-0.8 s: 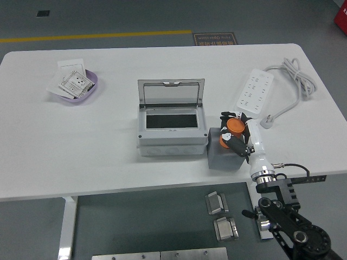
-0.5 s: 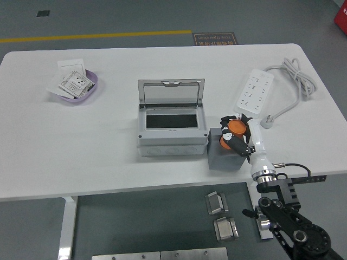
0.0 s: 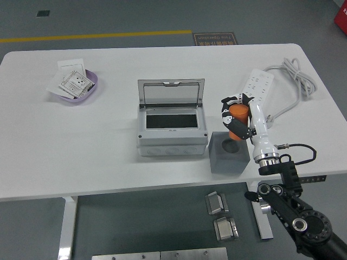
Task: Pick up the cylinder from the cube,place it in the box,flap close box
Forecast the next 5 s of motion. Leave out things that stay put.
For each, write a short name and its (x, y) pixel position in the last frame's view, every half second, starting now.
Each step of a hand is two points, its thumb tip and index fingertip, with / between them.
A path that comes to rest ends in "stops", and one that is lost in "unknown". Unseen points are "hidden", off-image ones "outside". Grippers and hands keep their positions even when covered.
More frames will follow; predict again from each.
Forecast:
orange cylinder: (238, 122) (199, 115) (175, 113) (172, 114) (172, 115) (170, 122) (170, 126) stops
transparent hinged box lid: (171, 93) (171, 93) (171, 93) (171, 93) (171, 93) (171, 93) (171, 93) (171, 93) (171, 94) (171, 98) (171, 111)
black and white robot hand: (224, 115)/(222, 101) (182, 114)/(178, 102) (156, 116)/(151, 104) (152, 118)/(148, 107) (154, 120)/(148, 107) (151, 126)/(147, 102) (148, 115)/(149, 85) (150, 97)/(154, 67) (156, 93)/(161, 65) (161, 106)/(165, 77) (166, 122)/(169, 93)
human hand on the left: outside (46, 44)/(43, 51) (56, 47)/(52, 52) (76, 42)/(77, 43) (103, 30)/(106, 32) (112, 30)/(116, 33) (110, 35)/(114, 38) (109, 37)/(113, 40) (109, 37)/(112, 40) outside outside
human hand on the right: outside outside outside (156, 67)/(162, 76) (164, 76)/(168, 86) (167, 80)/(171, 93) (166, 79)/(168, 96) (167, 78)/(166, 99) (167, 77)/(166, 100) stops

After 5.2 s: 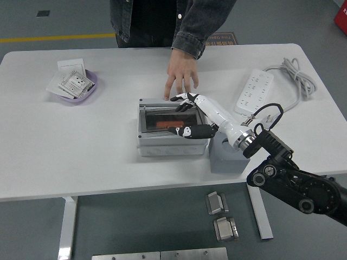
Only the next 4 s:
black and white robot hand: (168, 129)/(170, 100) (183, 127)/(188, 101) (221, 108)/(233, 83) (246, 88)/(262, 68) (247, 92)/(262, 75) (252, 98)/(267, 83) (264, 89)/(280, 75) (268, 86)/(283, 71) (268, 87)/(284, 73)
human hand on the right: (168, 74)/(166, 100) (167, 81)/(172, 93) (73, 40)/(86, 47) outside outside outside outside outside outside

